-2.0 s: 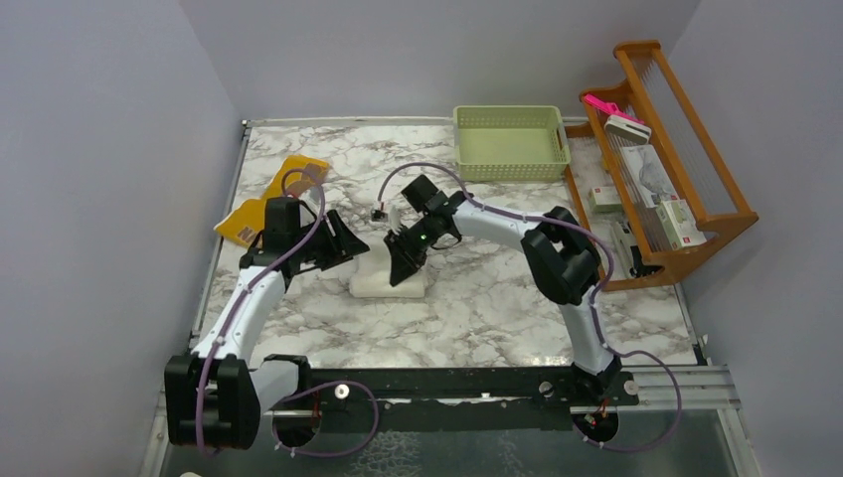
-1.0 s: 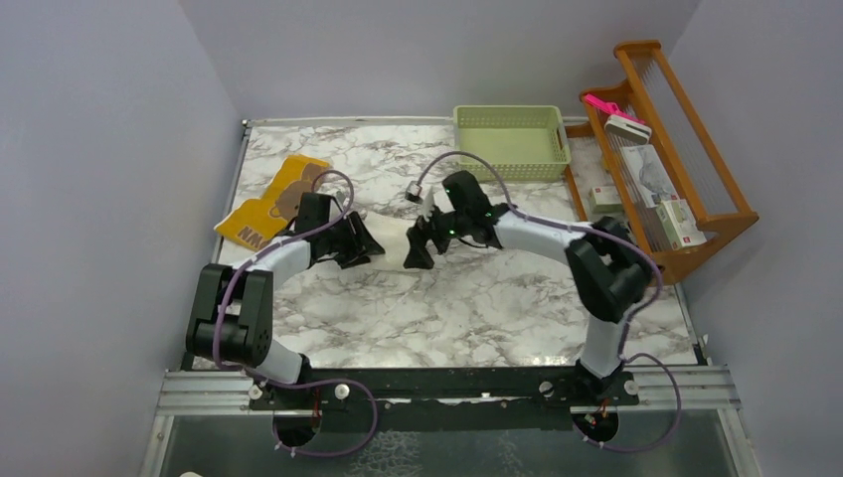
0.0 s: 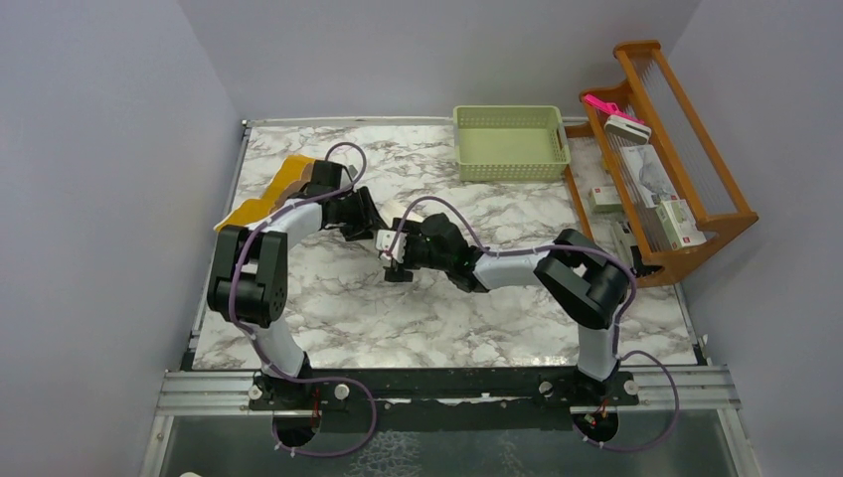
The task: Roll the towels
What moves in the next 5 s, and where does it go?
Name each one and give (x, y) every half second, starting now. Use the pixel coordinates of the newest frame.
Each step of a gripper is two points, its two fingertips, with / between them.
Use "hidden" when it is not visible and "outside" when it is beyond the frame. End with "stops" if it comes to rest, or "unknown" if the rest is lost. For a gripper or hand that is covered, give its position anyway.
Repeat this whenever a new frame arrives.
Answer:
white towel: (400, 229) (403, 230) (405, 235) (408, 247) (410, 248) (412, 248) (411, 248) (411, 248) (409, 249) (407, 253) (401, 262)
robot's left gripper: (374, 235)/(388, 228) (372, 228)/(386, 222) (331, 216)/(346, 208) (334, 239)/(349, 231) (372, 258)/(387, 251) (377, 249)/(392, 242) (324, 253)/(338, 242) (322, 261)/(335, 249) (328, 263)/(340, 252) (359, 274)/(372, 264) (367, 275)/(380, 265)
robot's right gripper: (383, 266)/(388, 231) (383, 262)/(393, 233) (394, 248)/(404, 231) (411, 245)/(419, 240) (416, 240)/(423, 235) (420, 232)/(441, 217) (382, 261)/(404, 230) (392, 274)/(413, 246) (386, 279)/(407, 256) (396, 269)/(413, 258) (392, 278)/(407, 272)

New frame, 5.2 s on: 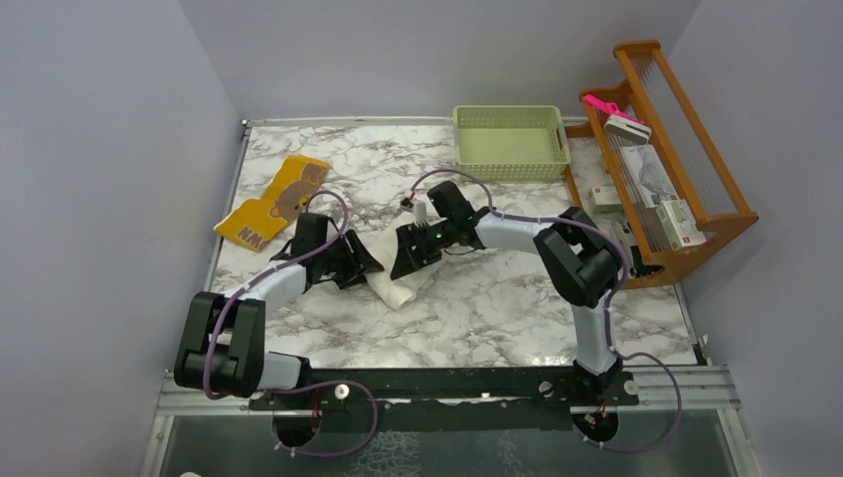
white towel: (399, 265) (399, 265) (399, 260) (399, 254) (401, 251) (403, 248) (403, 250) (403, 253) (389, 274) (392, 271) (396, 271)
robot's left gripper: (369, 277)/(383, 267) (371, 276)/(385, 266) (370, 277)/(383, 267) (368, 277)/(380, 268) (367, 274)/(370, 272) (365, 264)/(368, 262) (365, 264)/(368, 262) (364, 263)/(367, 262) (333, 259)/(351, 247) (349, 279)/(366, 266) (364, 286)/(370, 282)
robot's right gripper: (393, 276)/(408, 270) (393, 284)/(406, 275) (378, 294)/(389, 284) (370, 309)/(382, 296) (379, 302)/(385, 295) (379, 299)/(394, 281) (376, 304)/(391, 286) (377, 293)/(379, 291) (389, 319)/(390, 318) stops

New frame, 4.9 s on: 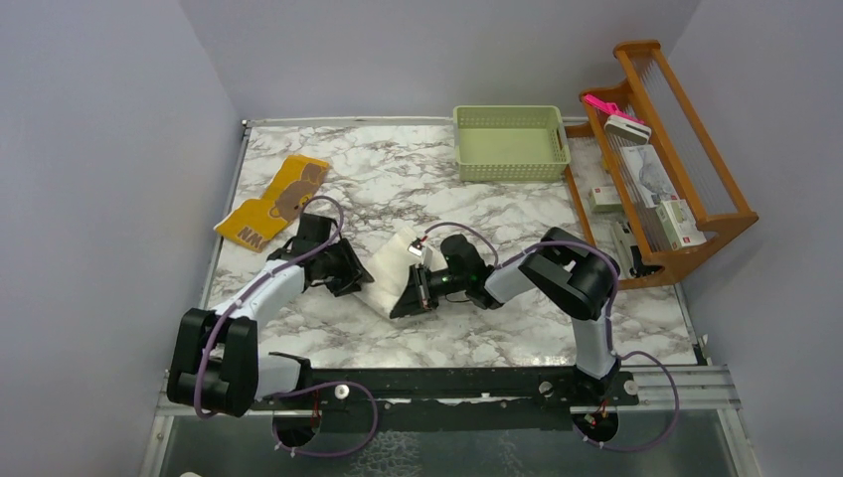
white towel: (395, 271) (399, 266) (404, 261) stops
robot's left gripper: (362, 286)/(373, 279) (369, 274)/(370, 274) (363, 274)/(364, 274) (362, 275)/(362, 275) (362, 275)/(362, 275) (362, 275)/(362, 275) (361, 276)/(361, 276) (354, 250)/(366, 245) (367, 261)/(376, 256) (389, 258)/(389, 258) (395, 264)/(395, 264)
robot's right gripper: (391, 316)/(392, 316) (386, 298)/(399, 290) (366, 319)/(383, 296) (374, 316)/(393, 295) (364, 310)/(391, 281) (370, 315)/(396, 288) (383, 303)/(389, 297) (394, 287)/(397, 286) (401, 291)/(402, 291) (401, 294)/(403, 294) (394, 267)/(418, 258)

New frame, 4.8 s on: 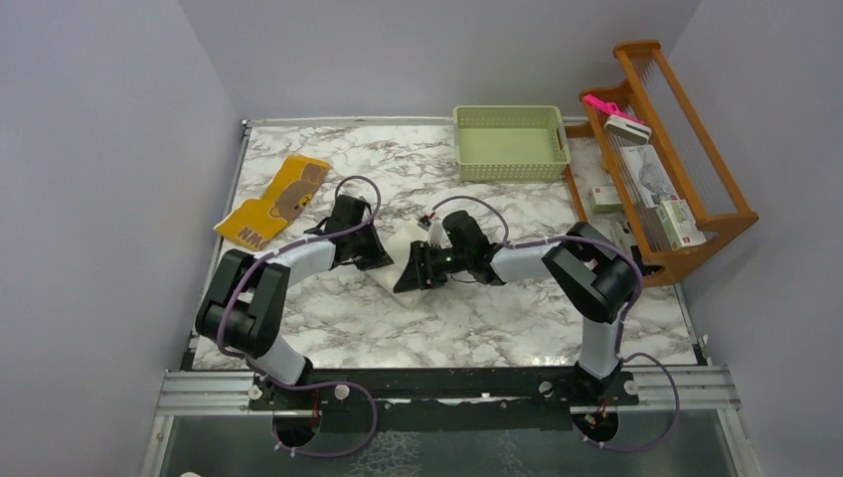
white towel: (406, 262) (415, 258) (424, 254) (422, 256) (412, 262) (409, 269) (410, 272) (416, 270) (423, 261) (422, 264) (407, 282)
robot's left gripper: (392, 261)/(392, 261) (397, 263)/(397, 263) (402, 259)/(403, 259) (400, 258)/(400, 258) (362, 212)/(369, 209) (391, 254)/(394, 252) (397, 270)/(398, 269) (407, 263)/(407, 263) (412, 259)/(412, 259) (412, 259)/(412, 259) (376, 231)/(382, 229)
robot's right gripper: (395, 287)/(408, 287) (387, 284)/(412, 260) (396, 305)/(416, 278) (407, 287)/(409, 285) (408, 290)/(411, 288) (415, 297)/(417, 297) (414, 295)/(416, 296) (411, 260)/(430, 244) (421, 301)/(432, 269) (421, 282)/(424, 273) (405, 297)/(408, 294)

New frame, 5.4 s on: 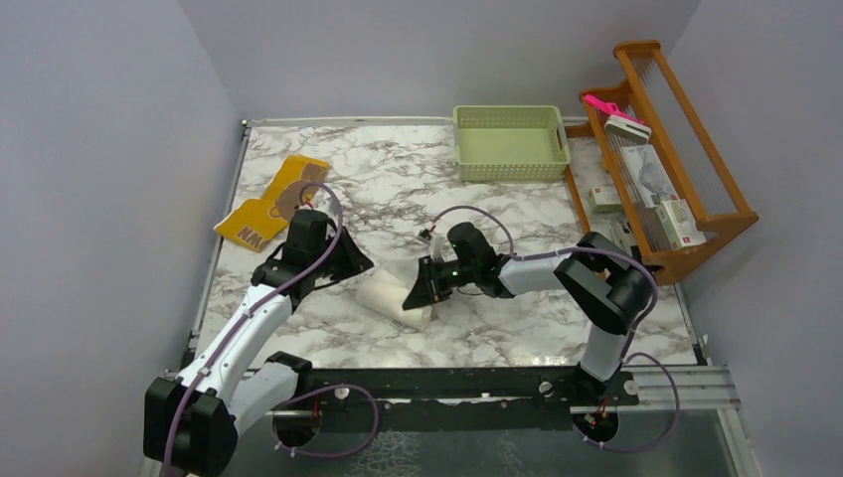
white towel: (395, 296) (396, 298) (396, 298) (396, 296) (397, 292) (394, 288) (401, 278) (404, 275) (402, 277) (401, 279) (410, 260)
robot's left gripper: (371, 263)/(372, 262) (376, 286)/(376, 286) (374, 304)/(374, 304) (375, 300)/(375, 299) (376, 298)/(376, 298) (370, 287)/(371, 287) (351, 268)/(370, 256) (377, 285)/(398, 267) (395, 269)/(409, 254) (390, 258)/(394, 255) (403, 223)/(407, 223)
robot's right gripper: (404, 307)/(406, 306) (404, 306)/(406, 306) (396, 309)/(411, 300) (391, 314)/(408, 279) (397, 336)/(408, 300) (396, 310)/(402, 297) (406, 290)/(411, 285) (405, 293)/(409, 290) (406, 297)/(411, 291) (414, 297)/(435, 274) (436, 283)/(446, 263)

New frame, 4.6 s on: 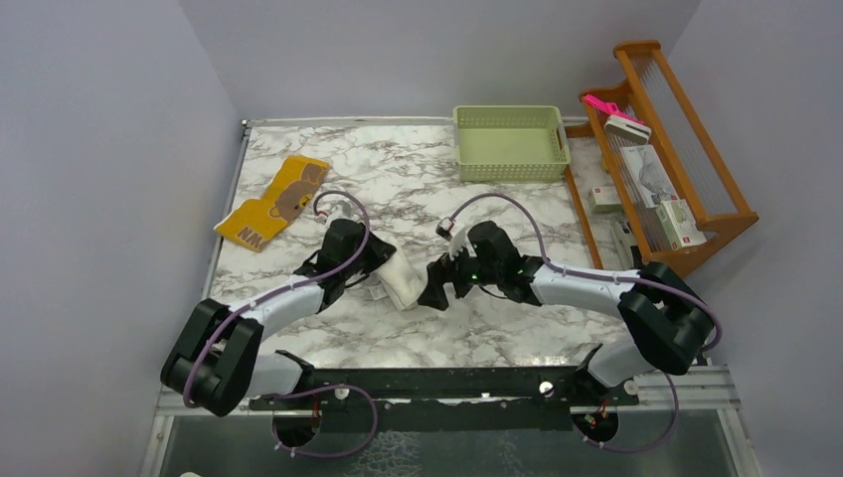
white towel: (400, 279) (413, 255) (426, 246) (434, 249) (433, 238) (432, 227) (425, 222) (419, 226) (415, 225) (436, 201) (479, 168)
robot's left gripper: (389, 251)/(393, 248) (409, 214)/(413, 214) (432, 212)/(433, 214) (455, 228)/(455, 231) (457, 221)/(457, 223) (451, 207)/(454, 209) (436, 202)/(441, 204) (414, 210)/(420, 209) (408, 210)/(414, 208) (358, 185)/(392, 170) (322, 178)/(356, 163)
robot's right gripper: (419, 299)/(439, 278) (441, 274)/(448, 252) (449, 257)/(449, 233) (442, 261)/(435, 244) (456, 278)/(443, 257) (446, 270)/(436, 245) (409, 256)/(420, 238) (398, 258)/(414, 243) (406, 244)/(410, 241) (437, 232)/(443, 229) (493, 155)/(499, 154)

